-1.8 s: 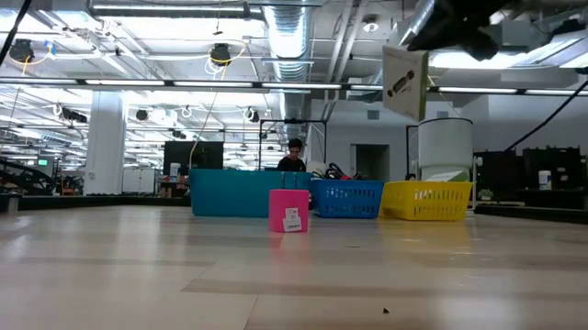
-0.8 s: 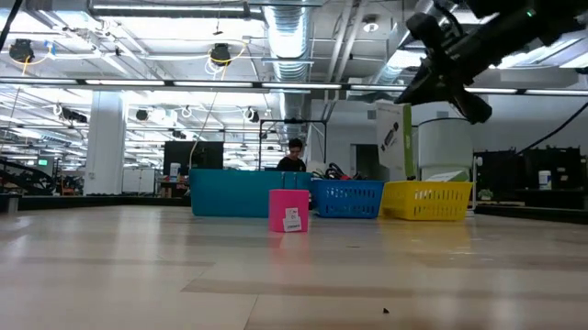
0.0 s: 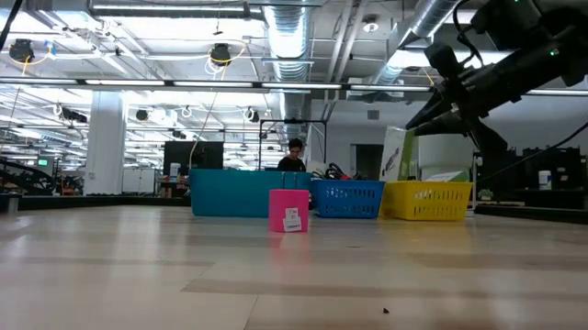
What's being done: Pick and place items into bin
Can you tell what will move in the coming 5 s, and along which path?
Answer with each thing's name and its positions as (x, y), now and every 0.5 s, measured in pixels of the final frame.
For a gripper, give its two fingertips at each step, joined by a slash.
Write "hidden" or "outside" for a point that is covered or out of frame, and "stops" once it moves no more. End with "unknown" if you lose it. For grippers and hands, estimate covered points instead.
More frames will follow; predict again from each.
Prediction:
white and green box: (399, 165) (382, 171) stops
robot's right gripper: (407, 129)/(410, 134) (406, 114)/(413, 128) (438, 69)/(431, 88) (516, 91)/(486, 108) (575, 81)/(523, 104) outside/(565, 118) outside outside outside outside outside

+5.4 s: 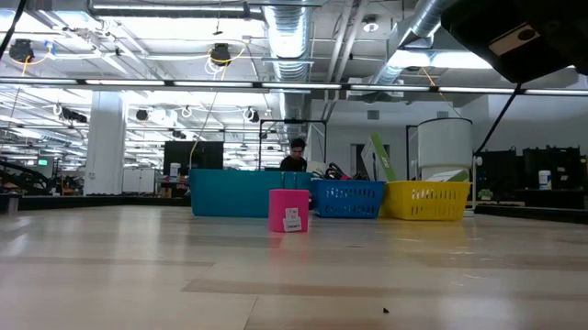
black charger: hidden hidden hidden hidden hidden (283, 105) (271, 123) hidden hidden hidden hidden
robot's left gripper: outside outside outside outside outside outside outside outside outside outside (224, 16)/(224, 8)
robot's right gripper: outside outside outside outside (452, 125)/(402, 134) (289, 112)/(279, 115) (270, 126)/(269, 126) (257, 118)/(257, 119) (311, 139)/(311, 141) (368, 97)/(361, 104) (366, 83)/(361, 90)

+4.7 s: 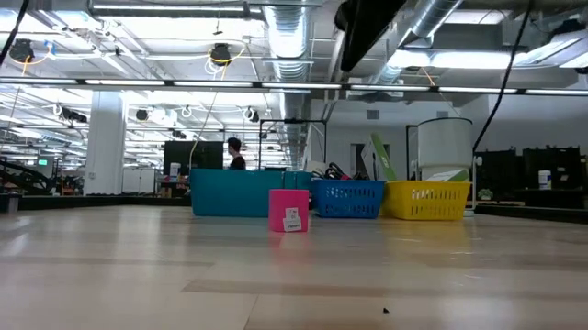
robot's left gripper: outside outside (245, 101)/(246, 93) (271, 153)/(273, 146) (256, 176)/(260, 170) (247, 195)/(249, 191) (257, 229)/(259, 225) (253, 230)/(259, 230) (264, 233)/(270, 241) stops
robot's right gripper: (353, 61)/(346, 72) (371, 88)/(375, 94) (397, 88)/(401, 98) (391, 98)/(395, 103) (389, 107)/(393, 111) (390, 108)/(393, 112) (389, 107)/(392, 112) (394, 105)/(395, 110) stops

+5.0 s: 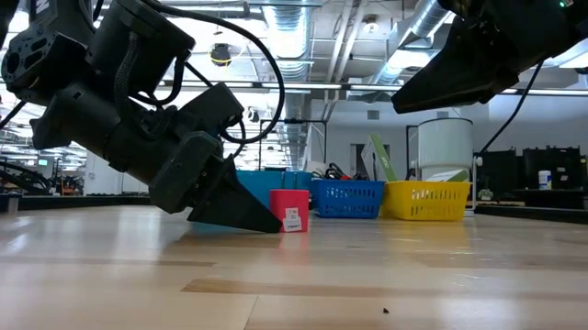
pink charger: (288, 210) (288, 210) (289, 210) (290, 209) (293, 200) (296, 191) (277, 127) (252, 115) (254, 140) (256, 140) (255, 148)
robot's left gripper: (268, 232)/(275, 240) (280, 225)/(288, 233) (286, 227)/(294, 234) (286, 228)/(293, 232) (286, 226)/(293, 229) (295, 206)/(303, 207) (275, 118)/(285, 119) (247, 133)/(255, 133) (246, 149)/(256, 151) (252, 149)/(261, 150) (251, 150)/(260, 151)

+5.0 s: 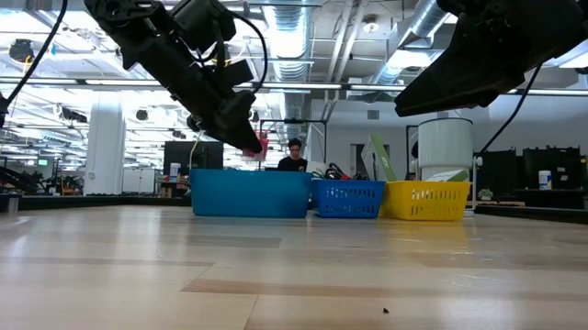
robot's left gripper: (251, 150)/(260, 151) (250, 142)/(264, 143) (214, 55)/(215, 42) outside (141, 7)/outside (133, 35)/outside (134, 43)/(102, 3) (133, 44)/(99, 6) (116, 69)/(70, 33) (104, 100)/(55, 67) (104, 100)/(55, 68)
robot's right gripper: (397, 106)/(397, 113) (401, 115)/(399, 118) (397, 77)/(387, 83) outside outside outside outside outside outside stops

